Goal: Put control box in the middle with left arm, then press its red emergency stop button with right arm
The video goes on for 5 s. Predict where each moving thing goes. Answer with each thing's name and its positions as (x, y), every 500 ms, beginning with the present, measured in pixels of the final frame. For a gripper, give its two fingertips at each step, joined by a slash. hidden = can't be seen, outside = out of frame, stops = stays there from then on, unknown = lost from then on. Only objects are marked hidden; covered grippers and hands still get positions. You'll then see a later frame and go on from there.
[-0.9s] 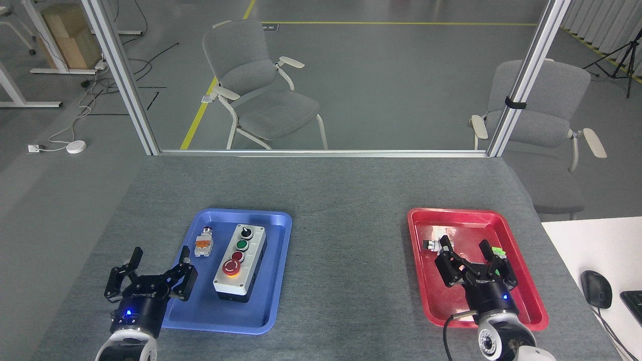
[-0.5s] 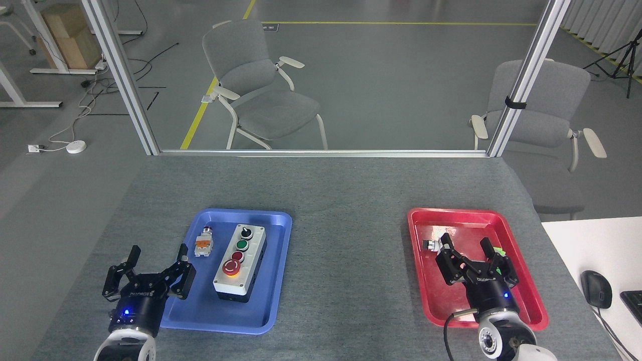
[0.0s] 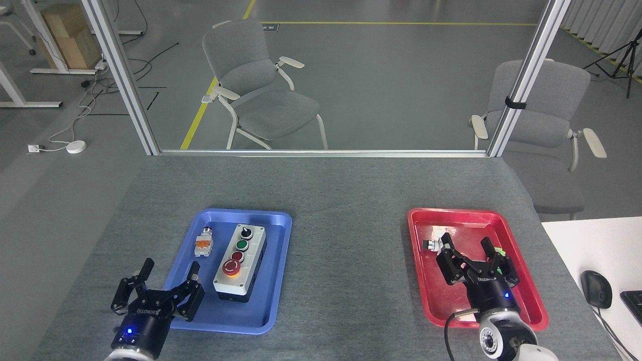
grey control box with buttons: (241, 263) (241, 263) (241, 263) (239, 262) (245, 259) (247, 248) (262, 224) (339, 249) (360, 269) (355, 275) (353, 277)
robot's left gripper: (149, 258)/(191, 259) (200, 283)/(239, 289) (205, 281)/(243, 285) (210, 276)/(246, 279) (228, 271)/(263, 274) (248, 264)/(248, 264) (258, 234)/(258, 234) (337, 258)/(337, 258) (357, 279)/(357, 279) (336, 277)/(363, 291) (323, 282)/(357, 299)
robot's right gripper: (481, 239)/(445, 236) (483, 239)/(446, 236) (483, 239)/(447, 236) (482, 239)/(446, 236) (482, 240)/(446, 237) (483, 240)/(447, 237) (483, 240)/(447, 237) (483, 240)/(447, 238) (484, 240)/(448, 237) (486, 241)/(450, 236) (475, 233)/(464, 232)

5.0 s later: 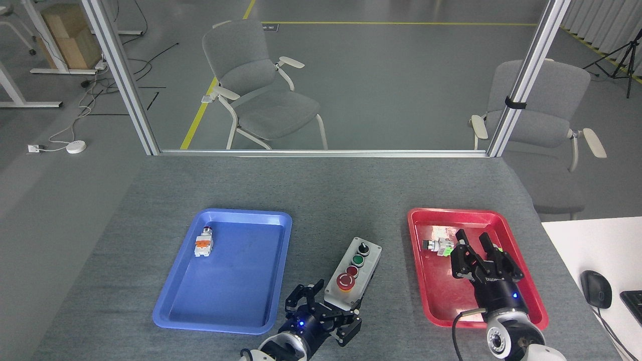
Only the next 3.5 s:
robot's left gripper: (323, 282)/(356, 299) (221, 271)/(258, 284) (160, 238)/(200, 237) (159, 240)/(198, 238) (160, 241)/(199, 238) (169, 250)/(207, 248) (179, 261)/(216, 258) (179, 262)/(216, 258)
robot's right gripper: (475, 233)/(464, 232) (464, 221)/(464, 221) (368, 229)/(368, 229) (334, 264)/(334, 264) (334, 269)/(334, 269) (414, 212)/(382, 212) (472, 249)/(436, 246) (488, 260)/(451, 252)

